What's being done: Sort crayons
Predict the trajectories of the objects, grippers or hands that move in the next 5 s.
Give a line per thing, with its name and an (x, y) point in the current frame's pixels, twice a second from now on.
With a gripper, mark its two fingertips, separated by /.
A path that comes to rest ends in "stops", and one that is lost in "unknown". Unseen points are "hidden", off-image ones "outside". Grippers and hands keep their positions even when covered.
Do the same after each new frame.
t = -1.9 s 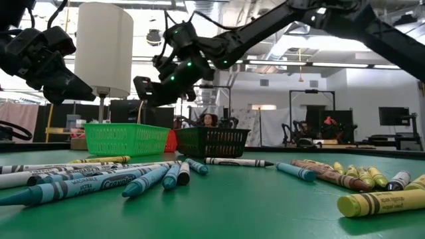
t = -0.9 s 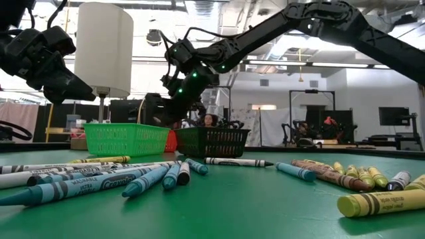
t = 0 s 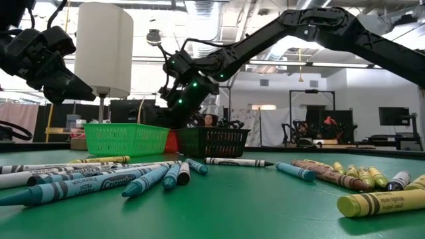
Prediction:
brown crayon: (339, 179) (339, 179) (339, 179) (339, 179) (339, 179) (339, 179) (338, 179) (333, 179) (328, 178) stops
blue crayon: (296, 171) (296, 171) (296, 171) (296, 171) (296, 171) (296, 171) (296, 171) (293, 171) (285, 171) (281, 171) (279, 171)
yellow-green crayon: (319, 165) (319, 165) (319, 165) (319, 165) (319, 165) (320, 166) (323, 166) (325, 166) (325, 166) (325, 166) (332, 166)
yellow-green crayon: (339, 169) (339, 169) (339, 169) (339, 169) (339, 169) (339, 169) (339, 169) (339, 169) (339, 169) (339, 169) (356, 171)
yellow-green crayon: (352, 174) (352, 174) (352, 174) (352, 174) (352, 174) (352, 174) (352, 174) (352, 174) (352, 174) (352, 174) (364, 176)
yellow-green crayon: (366, 177) (366, 177) (366, 177) (366, 177) (366, 177) (366, 177) (366, 177) (366, 177) (366, 177) (366, 177) (380, 178)
robot's right gripper: (161, 136)/(164, 136) (161, 99)/(166, 99) (221, 55)/(224, 57) (264, 62)/(267, 64) (301, 135)/(310, 132) (296, 150)/(305, 147) (298, 163)/(307, 160) (294, 162)/(303, 159) (290, 150)/(300, 147) (296, 156)/(307, 153) (298, 171)/(310, 168)

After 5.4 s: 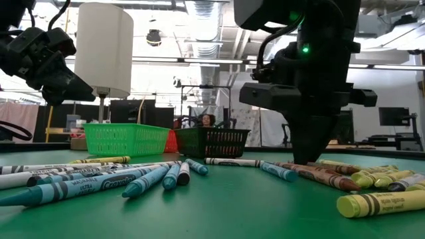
brown crayon: (329, 168) (325, 165) (292, 131) (241, 103) (190, 75) (160, 61) (163, 70) (160, 91) (154, 110) hidden hidden
robot's right gripper: (303, 171)/(306, 170) (296, 163)/(297, 163) (272, 129)/(272, 129) (228, 98)/(228, 98) (165, 73)/(165, 73) (153, 47)/(154, 47) (168, 63)/(168, 63) (159, 81)/(159, 81) (153, 109)/(153, 109) (161, 123)/(162, 123) (161, 122)/(164, 122)

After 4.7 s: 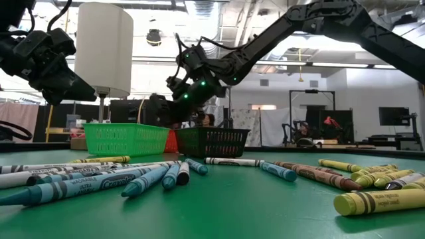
robot's right gripper: (162, 123)/(163, 123) (161, 121)/(164, 122) (164, 78)/(167, 79) (205, 71)/(208, 72) (259, 89)/(261, 89) (304, 65)/(306, 66) (378, 33)/(383, 36) (300, 102)/(314, 108) (286, 146)/(301, 148) (287, 166)/(301, 167) (294, 172)/(300, 172)

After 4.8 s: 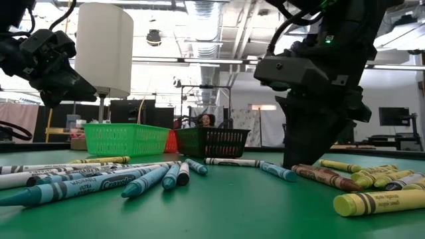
brown crayon: (315, 169) (312, 168) (274, 148) (200, 102) (165, 66) (165, 68) (162, 88) (159, 109) (157, 122) (158, 123) hidden
black crayon with white wrapper: (238, 162) (238, 162) (225, 161) stops
robot's right gripper: (290, 172)/(302, 173) (292, 171)/(292, 171) (254, 145)/(254, 145) (189, 97)/(189, 97) (162, 59)/(162, 59) (158, 57)/(158, 57) (148, 87)/(148, 87) (153, 109)/(153, 109) (155, 114)/(157, 114) stops

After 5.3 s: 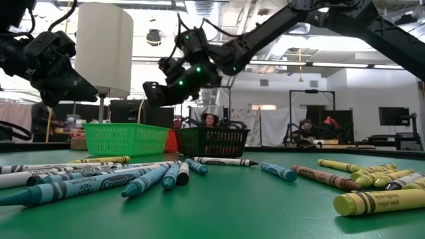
robot's right gripper: (152, 104)/(156, 104) (164, 95)/(167, 95) (210, 86)/(213, 88) (263, 42)/(265, 46) (308, 0)/(315, 19) (260, 4)/(274, 18) (241, 48)/(254, 59) (295, 78)/(308, 92) (314, 148)/(331, 159) (304, 145)/(322, 153) (299, 143)/(318, 152)

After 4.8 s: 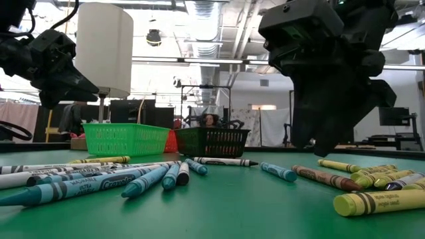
brown crayon: (326, 177) (326, 177) (326, 177) (328, 178) (331, 180) (335, 178) (341, 178) (338, 173) (298, 139) (228, 101) (170, 87)
blue crayon: (278, 171) (278, 171) (278, 171) (278, 172) (276, 172) (270, 171) (268, 171) (267, 171) (246, 169) (233, 168) (231, 167)
yellow-green crayon: (377, 178) (377, 178) (377, 178) (377, 178) (377, 178) (382, 178) (386, 176) (384, 174) stops
yellow-green crayon: (393, 178) (393, 178) (393, 178) (394, 178) (395, 178) (397, 178) (401, 178) (405, 174) stops
black crayon with white wrapper: (405, 183) (405, 183) (405, 183) (406, 183) (409, 183) (410, 183) (413, 184) stops
robot's right gripper: (299, 143)/(318, 152) (298, 142)/(317, 152) (295, 139)/(316, 150) (297, 140)/(321, 151) (307, 175)/(325, 176) (306, 169)/(317, 169) (308, 169)/(316, 169) (309, 169)/(310, 169) (280, 133)/(281, 133) (210, 99)/(210, 99) (156, 68)/(156, 68)

